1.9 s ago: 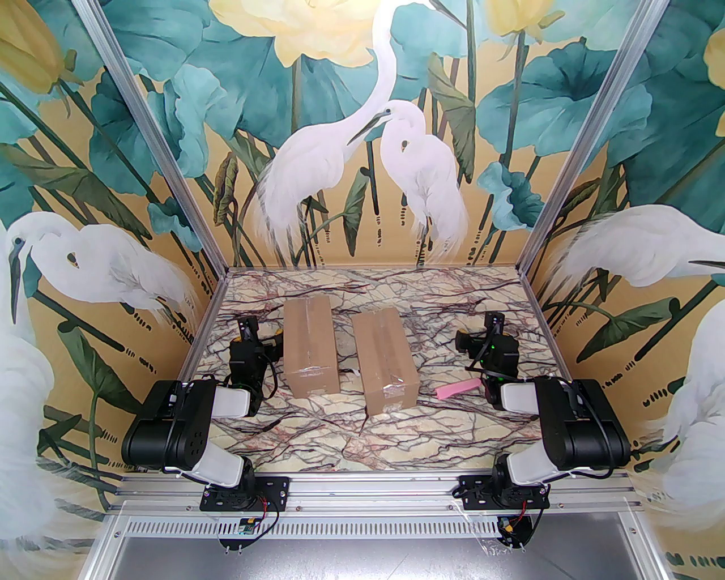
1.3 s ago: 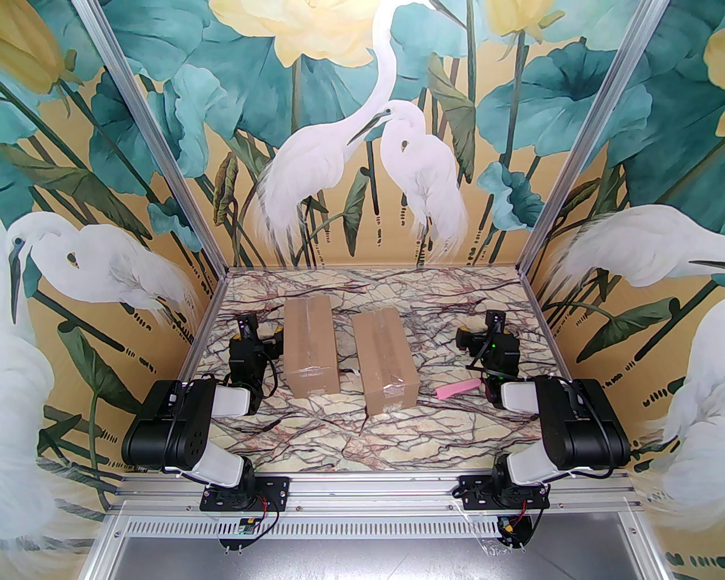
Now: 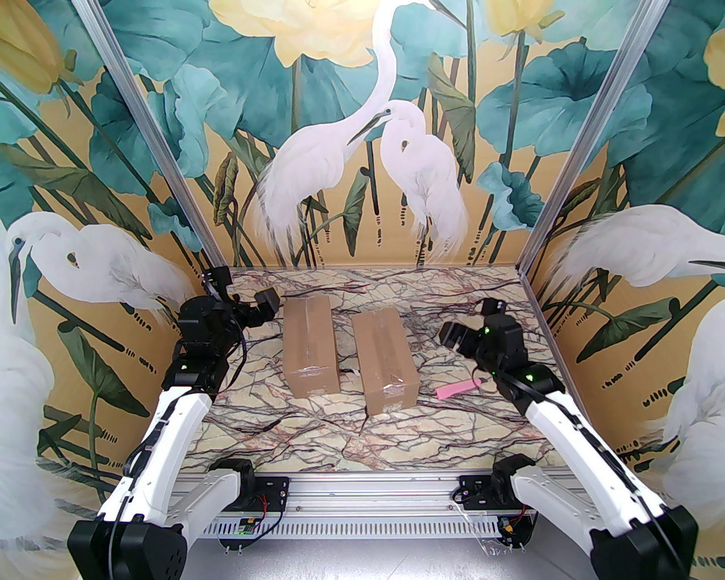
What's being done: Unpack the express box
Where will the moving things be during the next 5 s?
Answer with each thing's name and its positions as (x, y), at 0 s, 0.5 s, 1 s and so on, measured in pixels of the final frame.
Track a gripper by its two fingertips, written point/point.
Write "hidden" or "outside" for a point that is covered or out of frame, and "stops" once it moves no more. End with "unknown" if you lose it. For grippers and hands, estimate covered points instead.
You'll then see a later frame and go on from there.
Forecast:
taped cardboard box: (385, 360) (385, 360) (385, 360) (385, 360) (385, 360) (385, 360) (390, 357) (398, 351) (406, 344) stops
pink utility knife: (459, 387) (459, 387) (459, 387) (459, 388) (458, 380) (456, 373) (461, 358) (470, 335) (479, 313) (438, 295) (405, 300)
left gripper: (236, 297)/(275, 295) (281, 294)/(313, 301) (311, 293)/(336, 305) (317, 296)/(340, 308) (338, 308)/(359, 321) (359, 320)/(377, 333) (372, 319)/(389, 332) (382, 312)/(400, 324) (392, 304)/(411, 316) (381, 281)/(406, 298) (380, 280)/(402, 297)
right gripper: (445, 336)/(487, 329) (445, 363)/(480, 360) (446, 379)/(473, 385) (450, 382)/(467, 393) (451, 377)/(463, 383) (449, 372)/(461, 376) (454, 357)/(466, 360) (463, 335)/(475, 338) (472, 313)/(483, 316) (432, 302)/(440, 297) (402, 312)/(410, 303)

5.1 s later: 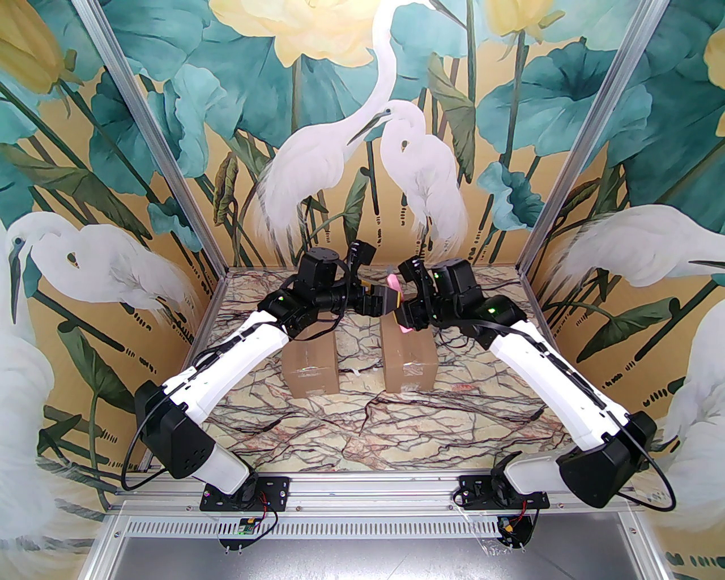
pink utility knife: (400, 302) (391, 307) (384, 301) (378, 300) (372, 301) (370, 300) (380, 295) (390, 289) (396, 288) (390, 304) (384, 320)
left gripper: (381, 281)/(401, 298) (382, 283)/(398, 296) (382, 286)/(390, 294) (376, 286)/(381, 291) (365, 286)/(371, 286) (353, 284)/(362, 282) (334, 277)/(351, 281) (315, 270)/(341, 280) (306, 267)/(336, 285) (335, 284)/(351, 309) (364, 301)/(366, 333)
right gripper: (398, 315)/(406, 306) (387, 317)/(395, 309) (383, 321)/(400, 301) (378, 322)/(397, 299) (372, 321)/(389, 299) (369, 318)/(384, 299) (379, 309)/(391, 294) (389, 300)/(399, 289) (396, 295)/(403, 288) (393, 310)/(396, 302) (389, 325)/(390, 316)

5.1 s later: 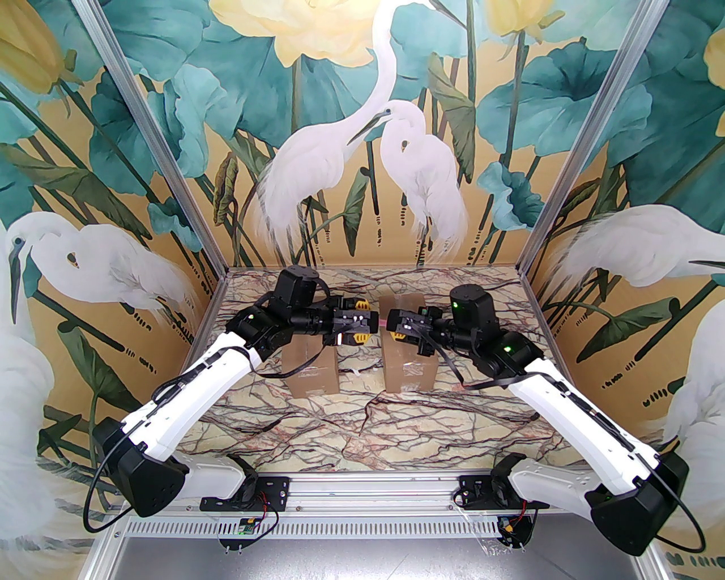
pink utility knife: (383, 323) (388, 319) (394, 314) (400, 309) (408, 303) (413, 298) (411, 298) (392, 305) (359, 316) (355, 315) (362, 314)
left gripper: (369, 305)/(369, 338) (375, 308)/(375, 332) (378, 308)/(378, 326) (382, 309)/(382, 319) (391, 304)/(389, 316) (396, 301)/(393, 313) (385, 297)/(386, 313) (322, 280)/(345, 306) (276, 280)/(300, 284) (275, 310)/(301, 320) (285, 325)/(311, 340)
right gripper: (389, 329)/(389, 318) (389, 327)/(392, 310) (392, 325)/(397, 301) (394, 323)/(402, 291) (390, 313)/(396, 289) (388, 308)/(391, 292) (386, 303)/(389, 294) (372, 306)/(378, 300) (344, 323)/(354, 319) (341, 316)/(352, 313) (346, 313)/(356, 310)

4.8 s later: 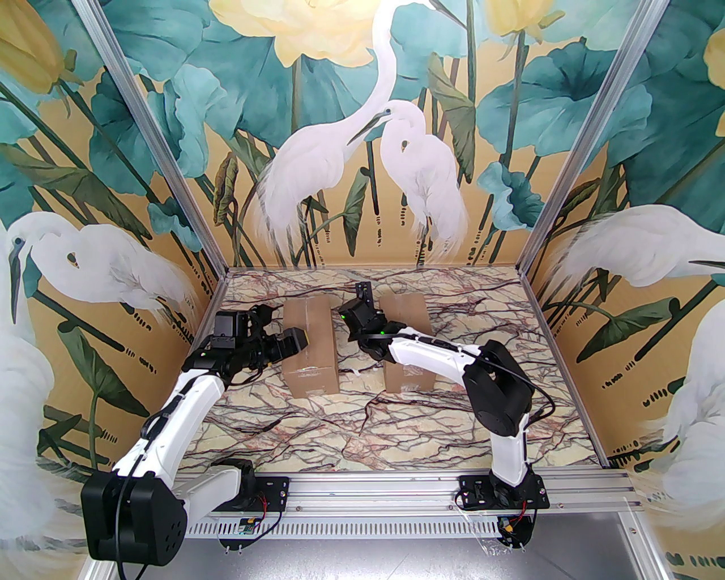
taped cardboard box: (310, 346) (318, 347) (321, 348) (321, 348) (321, 348) (326, 349) (327, 349) (327, 349) (333, 362) stops
pink utility knife: (358, 316) (369, 311) (367, 305) (359, 298) (352, 289) (361, 281) (360, 283) (357, 288) (357, 289) (336, 294) (326, 297)
left gripper: (281, 321)/(307, 335) (291, 332)/(317, 347) (272, 308)/(300, 318) (269, 281)/(293, 289) (285, 291)/(306, 299) (291, 304)/(313, 314) (287, 285)/(308, 295) (302, 293)/(317, 301) (303, 307)/(319, 317) (296, 307)/(315, 318) (293, 308)/(312, 318)
right gripper: (342, 315)/(352, 312) (352, 311)/(362, 307) (353, 309)/(363, 306) (345, 305)/(355, 302) (336, 297)/(346, 294) (346, 289)/(356, 286) (345, 291)/(355, 288) (343, 297)/(353, 293) (342, 298)/(352, 295) (321, 300)/(331, 296) (310, 300)/(321, 296)

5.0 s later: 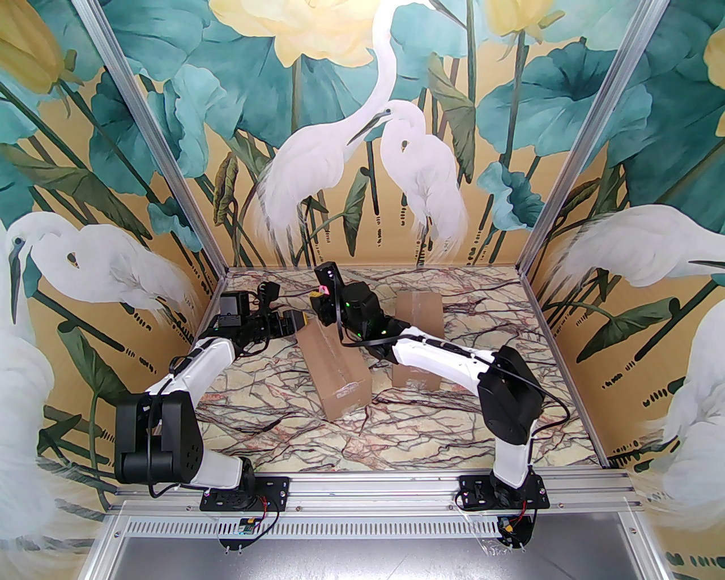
pink utility knife: (326, 297) (323, 301) (321, 304) (318, 306) stops
right gripper: (310, 300)/(321, 296) (306, 300)/(316, 297) (304, 300)/(314, 297) (302, 301)/(312, 298) (301, 304)/(312, 300) (304, 304)/(314, 300) (301, 305)/(312, 301) (301, 307)/(311, 303) stops

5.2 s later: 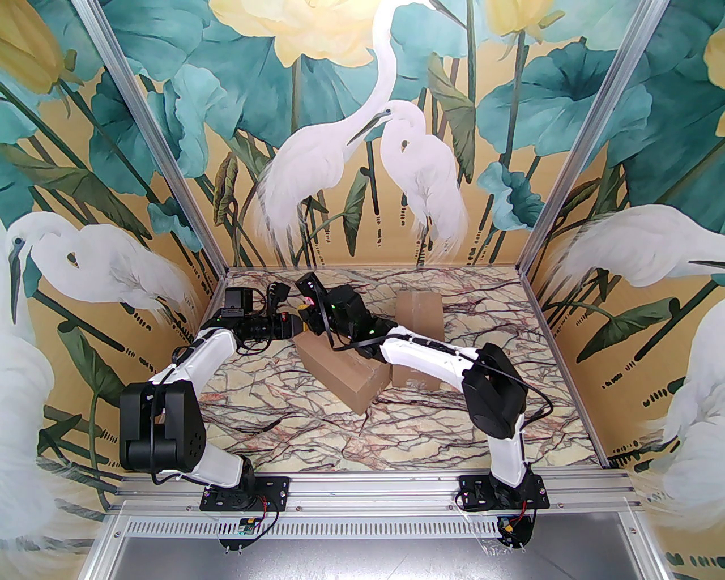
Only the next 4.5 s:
left gripper: (297, 315)/(308, 325) (299, 315)/(310, 325) (301, 316)/(313, 326) (286, 312)/(298, 323) (282, 314)/(296, 326) (280, 317)/(297, 330) (283, 314)/(299, 326) stops

